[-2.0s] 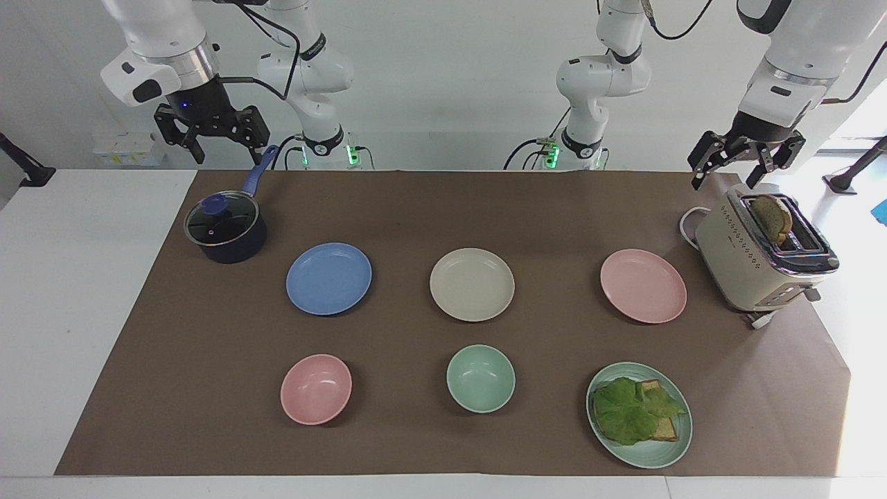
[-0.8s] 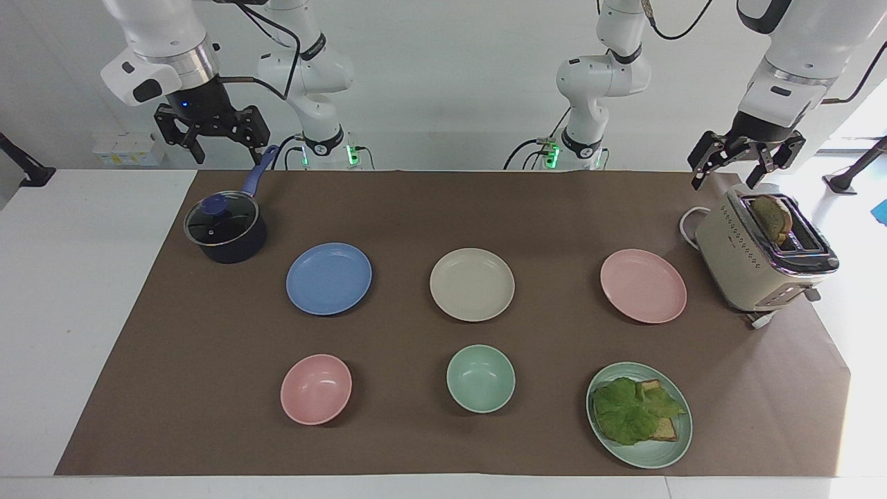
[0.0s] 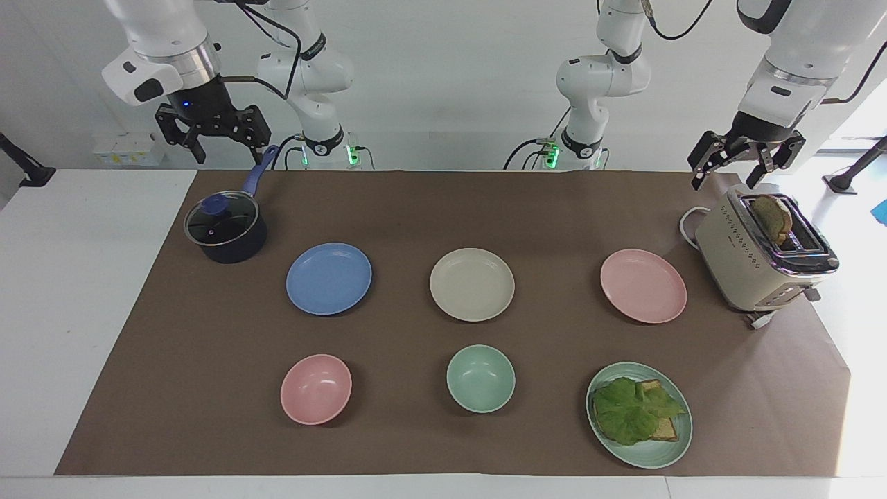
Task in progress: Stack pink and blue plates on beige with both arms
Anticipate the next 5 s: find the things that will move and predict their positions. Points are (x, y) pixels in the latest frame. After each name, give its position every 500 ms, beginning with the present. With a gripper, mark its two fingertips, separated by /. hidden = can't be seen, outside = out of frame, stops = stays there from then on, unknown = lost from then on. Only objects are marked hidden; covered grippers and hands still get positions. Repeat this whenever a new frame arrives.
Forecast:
pink plate: (643, 286) (643, 286) (643, 286) (643, 286) (643, 286) (636, 269) (612, 252) (509, 246) (483, 264) (473, 281) (473, 281)
robot's left gripper: (700, 185)/(750, 183) (700, 220)/(742, 215) (671, 272)/(707, 267) (661, 280)/(694, 273) (664, 271)/(678, 267) (670, 257)/(672, 256) (637, 233)/(638, 233) (537, 247)/(539, 247) (518, 270)/(523, 270) (532, 269)/(565, 267) (647, 256)/(690, 253)
robot's right gripper: (204, 159)/(257, 160) (204, 159)/(257, 160) (203, 159)/(257, 160) (203, 159)/(257, 160) (203, 159)/(257, 160) (204, 159)/(257, 160) (204, 159)/(257, 160) (203, 159)/(256, 160) (202, 159)/(255, 161) (202, 159)/(255, 161) (190, 168)/(242, 171)

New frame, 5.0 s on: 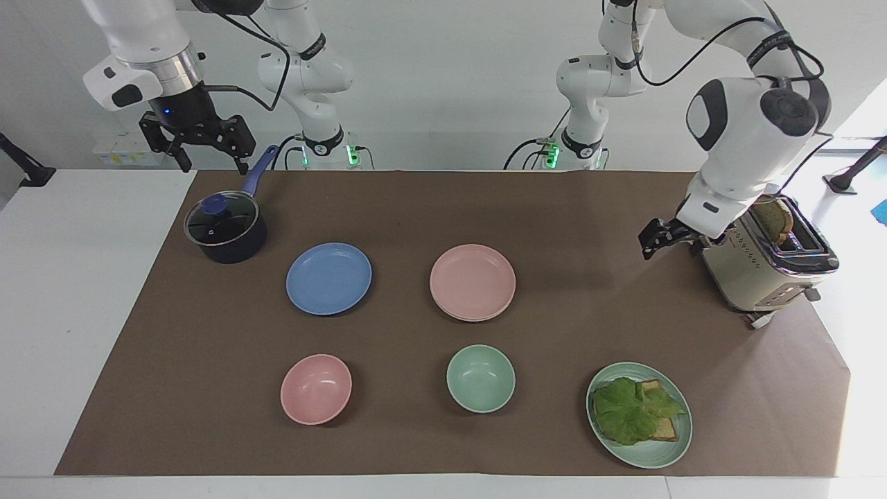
blue plate: (328, 279) (328, 279) (328, 279) (328, 279) (328, 279) (329, 281) (333, 288) (349, 282) (400, 263) (448, 263) (465, 268)
robot's left gripper: (647, 255)/(690, 253) (686, 223)/(734, 222) stops
robot's right gripper: (190, 168)/(242, 171) (204, 209)/(253, 212) (238, 265)/(281, 266) (273, 284)/(311, 283) (276, 288)/(311, 288) (286, 289)/(293, 290) (290, 289)/(293, 289) (302, 276)/(304, 276) (360, 261)/(362, 261) (415, 263)/(417, 263) (426, 272)/(428, 272)

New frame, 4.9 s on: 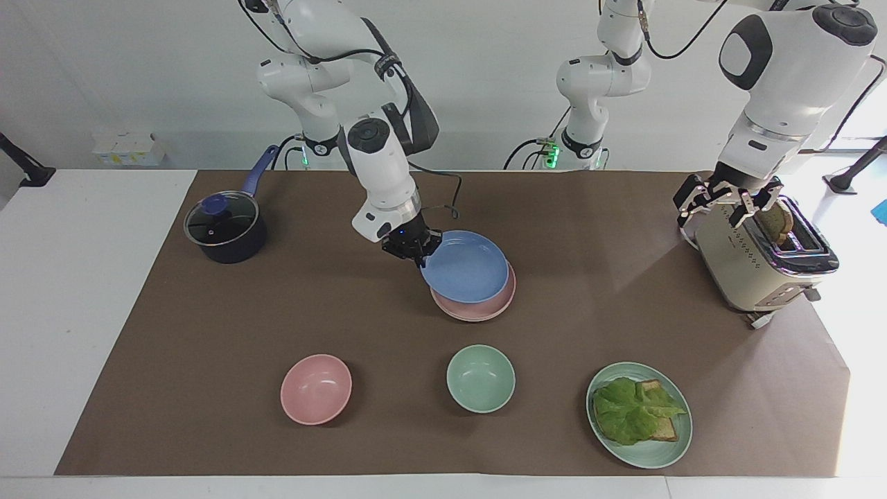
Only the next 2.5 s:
robot's right gripper: (425, 270)/(426, 270) (426, 276)/(434, 275) (404, 264)/(442, 260) (291, 246)/(333, 251) (212, 191)/(257, 199) (195, 176)/(245, 183)

